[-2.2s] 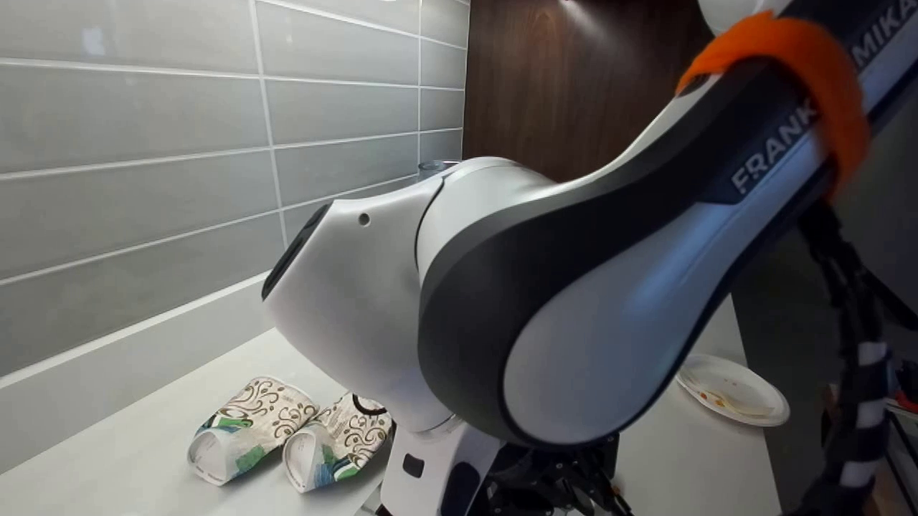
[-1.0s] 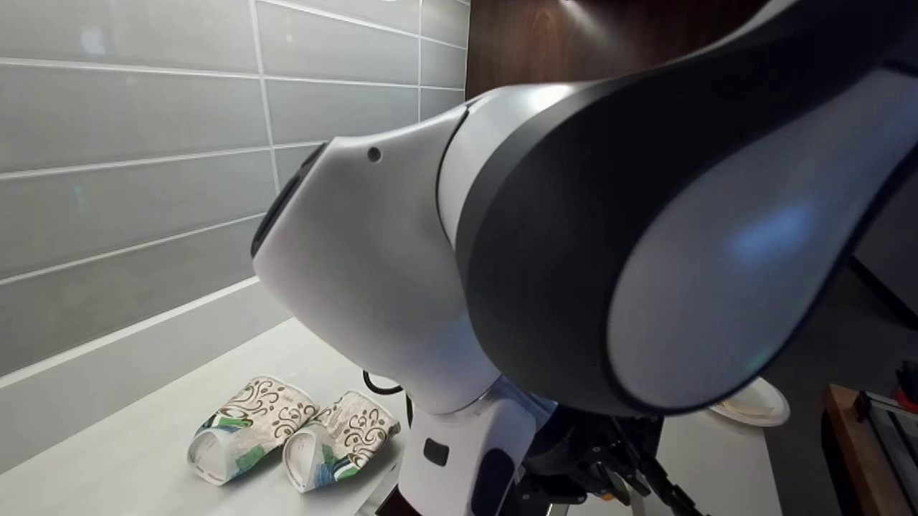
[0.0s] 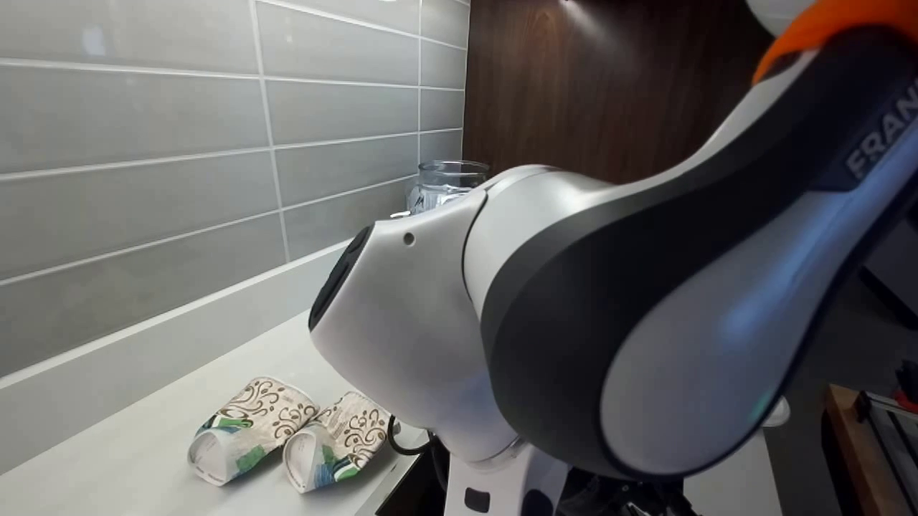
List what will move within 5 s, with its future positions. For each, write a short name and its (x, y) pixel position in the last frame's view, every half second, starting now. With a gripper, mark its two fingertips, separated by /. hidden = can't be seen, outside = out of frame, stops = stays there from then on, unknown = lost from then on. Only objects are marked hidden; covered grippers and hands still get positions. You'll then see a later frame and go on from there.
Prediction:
gripper: outside outside outside/(639, 515) outside outside outside outside outside outside outside outside

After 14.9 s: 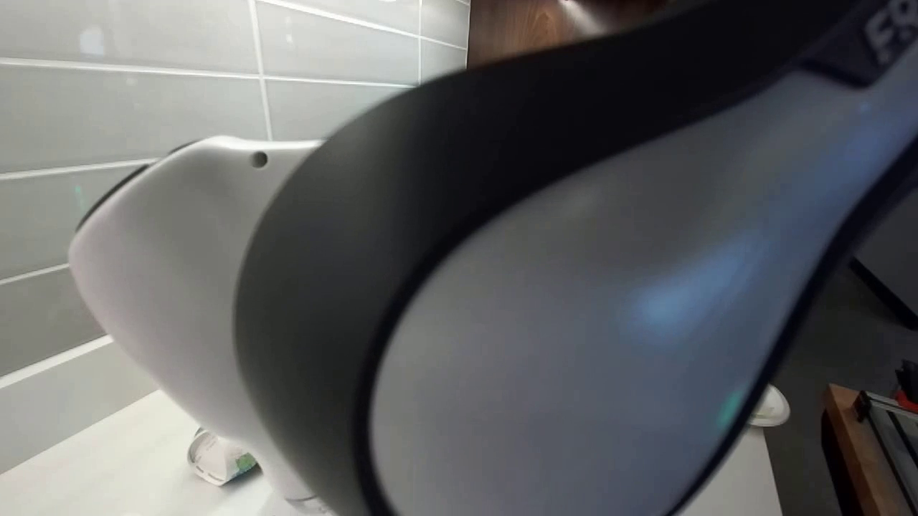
cream plastic spoon: hidden hidden hidden hidden hidden hidden hidden (656, 483) (640, 443) (633, 411) (645, 406)
gripper: outside outside outside outside outside outside (626, 511)/(643, 511) (640, 478)/(655, 481) (631, 439)/(645, 443) (625, 413)/(636, 416) (637, 407)/(648, 411)

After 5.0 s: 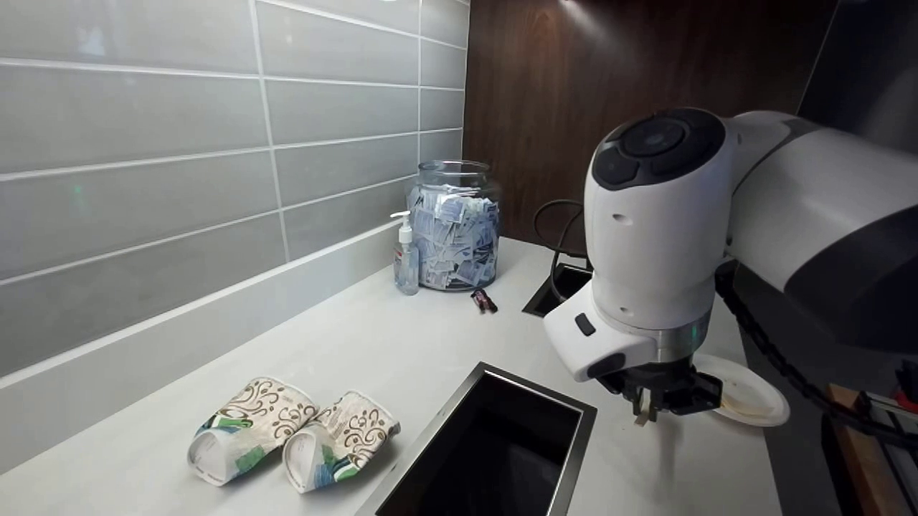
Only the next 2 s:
cream plastic spoon: (645, 406) (645, 422) (644, 431) stops
gripper: (637, 407)/(648, 411) (632, 402)/(662, 413) (619, 392)/(692, 424) (638, 368)/(717, 415) (657, 326)/(720, 379)

